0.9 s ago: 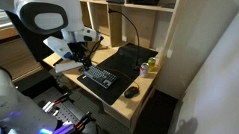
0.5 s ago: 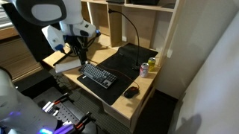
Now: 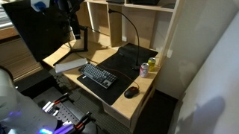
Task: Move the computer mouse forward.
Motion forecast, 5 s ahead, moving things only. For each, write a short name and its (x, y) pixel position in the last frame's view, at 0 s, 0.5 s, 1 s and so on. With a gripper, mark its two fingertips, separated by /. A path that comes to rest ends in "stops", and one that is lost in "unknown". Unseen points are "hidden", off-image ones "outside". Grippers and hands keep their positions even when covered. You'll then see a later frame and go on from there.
black two-finger gripper: (78, 39)/(76, 36) (100, 70)/(97, 65) (108, 85)/(105, 77) (126, 103)/(122, 93) (130, 103)/(126, 93) (137, 97)/(132, 89) (137, 97)/(132, 89) (139, 97)/(133, 89) (141, 103)/(135, 95) stops

